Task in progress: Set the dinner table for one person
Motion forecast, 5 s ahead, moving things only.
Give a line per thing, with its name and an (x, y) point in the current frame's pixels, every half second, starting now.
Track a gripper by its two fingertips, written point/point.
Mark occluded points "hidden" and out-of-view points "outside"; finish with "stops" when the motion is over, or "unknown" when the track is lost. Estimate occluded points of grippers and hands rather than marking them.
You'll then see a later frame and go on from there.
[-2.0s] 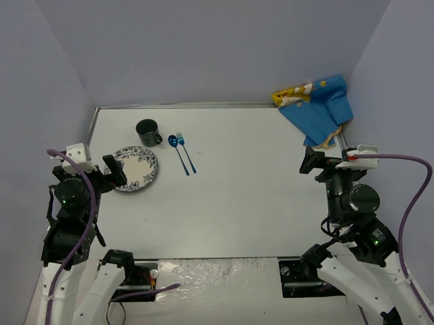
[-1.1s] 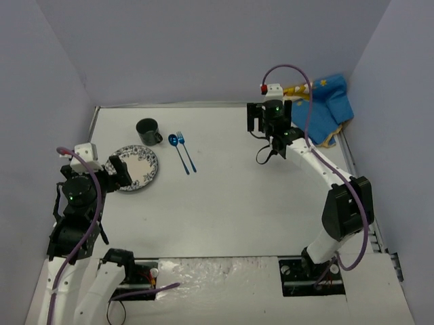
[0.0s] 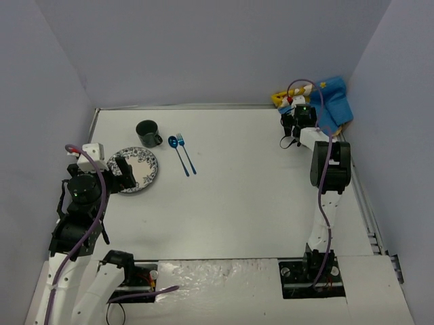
blue Pikachu cloth placemat: (317, 111) (314, 114) (311, 117) (295, 135) (259, 174) (246, 189) (246, 189) (246, 189) (246, 189) (245, 189) (250, 188)
robot's left gripper: (99, 169)/(129, 164) (102, 169)/(131, 164) (102, 169)/(132, 165) (106, 169)/(135, 166) (123, 167)/(150, 165) (140, 170)/(164, 168) (139, 171)/(164, 171) (138, 172)/(163, 172) (137, 174)/(162, 173) (136, 173)/(161, 172) (140, 172)/(164, 170)
robot's right gripper: (293, 130)/(312, 126) (299, 127)/(315, 124) (305, 128)/(306, 127) (288, 120)/(289, 120) (233, 195)/(235, 194) (221, 181)/(240, 176) (254, 132)/(271, 129) (255, 142)/(271, 136) (251, 143)/(265, 136) (249, 144)/(257, 139) (258, 140)/(259, 140)

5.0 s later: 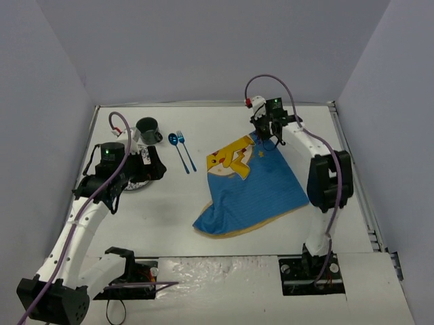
blue Pikachu cloth placemat: (250, 188) (243, 159) (252, 164) (261, 196) (262, 201) (263, 201) (263, 201) (262, 200) (253, 201) (244, 201) (237, 201)
robot's left gripper: (141, 172)/(164, 170) (144, 166)/(166, 162) (145, 161)/(167, 156) (153, 164)/(173, 157) (195, 178)/(215, 177) (201, 197)/(218, 200) (203, 205)/(219, 210) (214, 209)/(222, 212) (208, 199)/(209, 199) (189, 202)/(190, 202) (180, 181)/(199, 183)
robot's right gripper: (258, 137)/(259, 137) (255, 112)/(256, 110) (258, 119)/(259, 118) (284, 146)/(285, 146) (306, 166)/(308, 166) (302, 163)/(303, 163) (301, 160)/(302, 161) (300, 159)/(302, 160) (297, 157)/(299, 157) (297, 158)/(298, 158) (297, 173)/(298, 173)

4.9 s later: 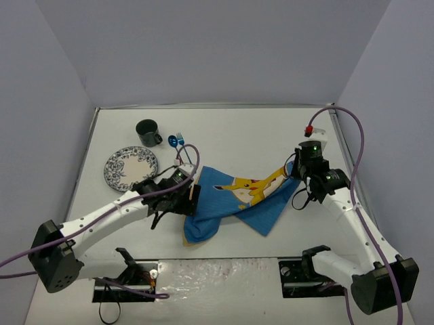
blue Pikachu cloth placemat: (237, 201) (237, 202) (237, 202) (237, 202) (237, 202) (238, 196) (241, 174) (245, 151) (240, 165) (248, 177) (253, 175)
robot's left gripper: (176, 206)/(193, 210) (192, 174)/(210, 176) (192, 166)/(207, 169) (200, 167)/(212, 170) (205, 167)/(212, 170) (207, 170)/(208, 171) (196, 140)/(197, 141) (172, 103)/(174, 104) (172, 107)/(173, 107) (209, 124)/(209, 125) (226, 116)/(227, 116)
robot's right gripper: (296, 167)/(298, 168) (295, 174)/(296, 174) (290, 173)/(291, 174) (289, 173)/(290, 173) (288, 173)/(290, 173) (288, 173)/(289, 173) (295, 152)/(296, 152) (316, 139)/(318, 139) (315, 145)/(317, 145) (311, 166)/(312, 166) (318, 165)/(319, 166)

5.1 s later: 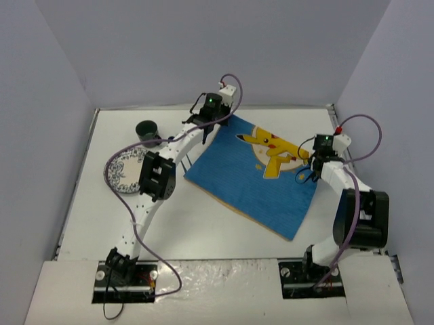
robot's left gripper: (228, 116)/(229, 116) (209, 109)/(228, 115) (201, 114)/(225, 117) (200, 158)/(221, 161) (204, 155)/(225, 157) (209, 149)/(230, 150) (211, 146)/(231, 146) (210, 145)/(229, 144) (208, 142)/(229, 143) (225, 134)/(241, 136) (237, 139)/(251, 142)
robot's right gripper: (319, 162)/(321, 164) (321, 152)/(336, 163) (288, 148)/(308, 155) (284, 161)/(303, 168) (294, 159)/(311, 169) (303, 162)/(319, 173) (304, 162)/(320, 174) (303, 164)/(320, 175) (281, 151)/(300, 159) (256, 181)/(273, 185) (258, 189)/(272, 193)

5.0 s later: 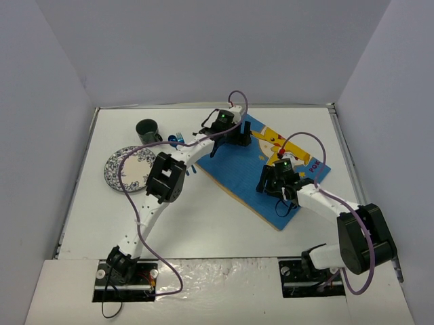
floral patterned plate: (131, 169) (131, 169) (131, 169) (131, 169) (131, 169) (131, 169) (131, 169) (131, 169) (132, 170) (137, 173) (160, 170)
robot's left gripper: (236, 139)/(250, 142) (239, 138)/(253, 140) (239, 136)/(253, 138) (235, 128)/(253, 129) (160, 120)/(183, 112) (113, 202)/(123, 181) (119, 197)/(122, 182) (121, 189)/(123, 180) (123, 187)/(123, 186) (124, 192)/(124, 191) (134, 191)/(134, 189)
robot's right gripper: (258, 188)/(272, 192) (259, 192)/(273, 197) (260, 195)/(275, 200) (262, 163)/(285, 169) (276, 154)/(301, 159) (269, 159)/(294, 163) (265, 163)/(289, 165) stops

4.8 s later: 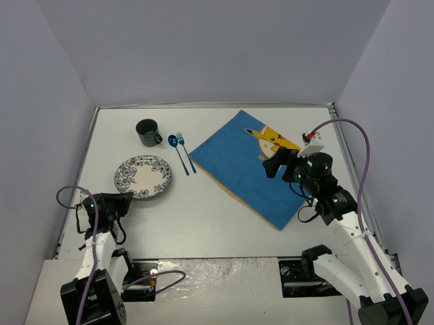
floral patterned plate: (143, 177) (193, 158) (237, 147) (254, 156) (258, 155) (255, 160) stops
robot's left gripper: (129, 194)/(129, 193) (161, 165)/(162, 164) (218, 149)/(219, 148) (237, 159)/(237, 158) (238, 158)/(238, 157) (236, 164)/(237, 163) (233, 166)/(242, 157) (205, 158)/(224, 150) (125, 127)/(148, 117) (129, 137)/(143, 132) (132, 133)/(140, 131)
robot's right gripper: (264, 162)/(287, 164) (264, 159)/(288, 160) (269, 157)/(293, 159) (271, 159)/(296, 161) (272, 159)/(296, 161) (272, 159)/(296, 161) (272, 159)/(296, 161) (274, 159)/(299, 161) (273, 159)/(297, 161) (269, 161)/(293, 161) (267, 164)/(291, 163)

